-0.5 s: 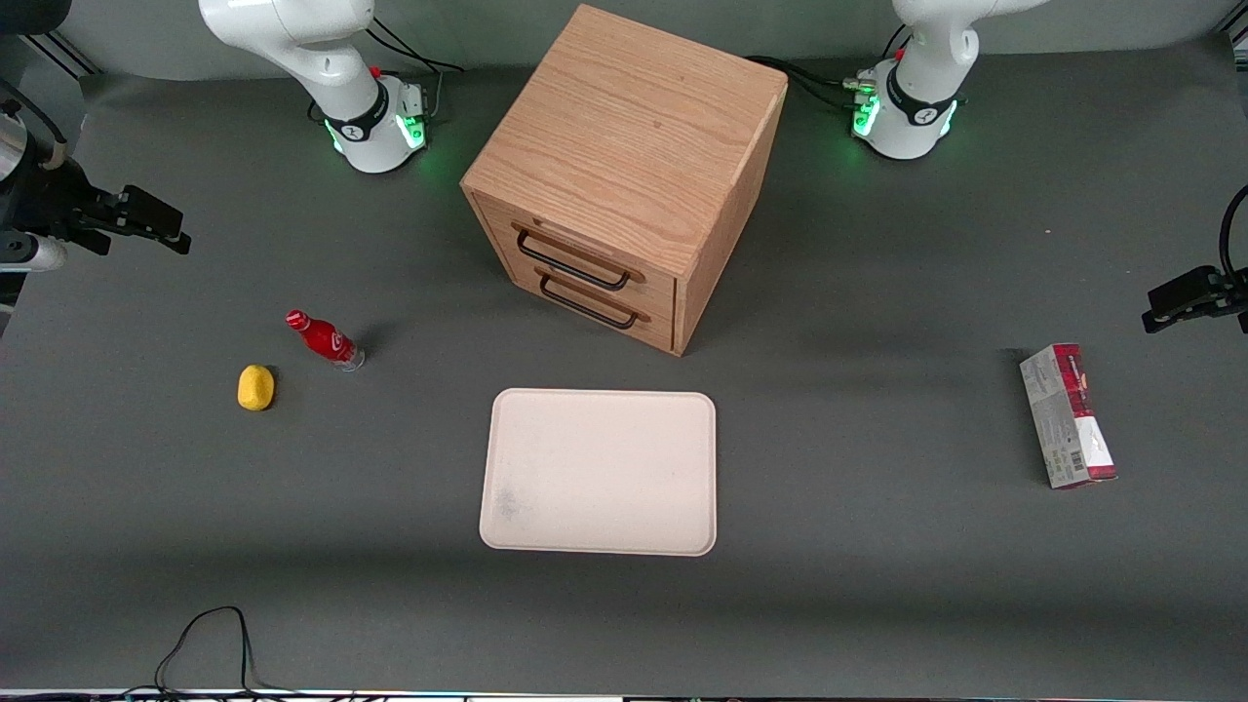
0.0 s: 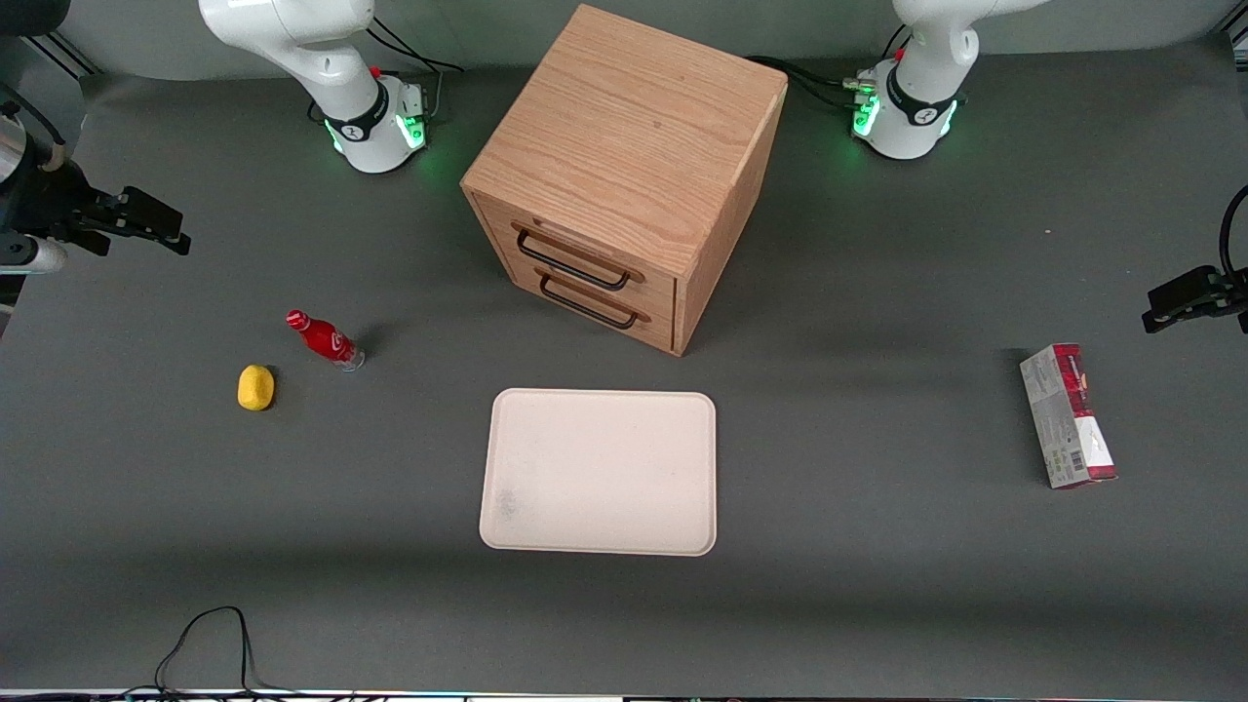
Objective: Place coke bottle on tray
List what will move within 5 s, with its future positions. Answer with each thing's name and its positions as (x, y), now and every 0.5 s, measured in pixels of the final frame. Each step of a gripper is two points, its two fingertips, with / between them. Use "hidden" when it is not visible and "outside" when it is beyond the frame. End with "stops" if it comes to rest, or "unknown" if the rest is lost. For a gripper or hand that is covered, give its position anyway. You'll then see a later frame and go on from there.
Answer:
red coke bottle: (328, 341) (328, 341) (328, 341) (328, 341) (326, 344) (295, 353) (263, 375) (334, 429) (452, 477) (479, 490) (506, 503)
gripper: (115, 250)/(188, 249) (217, 297)/(277, 296) (277, 319)/(330, 318) (285, 330)/(335, 329) (305, 329)/(324, 329) (265, 334)/(286, 333) (212, 363)/(239, 360) (302, 417)/(330, 409) (446, 482)/(470, 473) (490, 502)/(512, 494) (472, 508)/(521, 494)

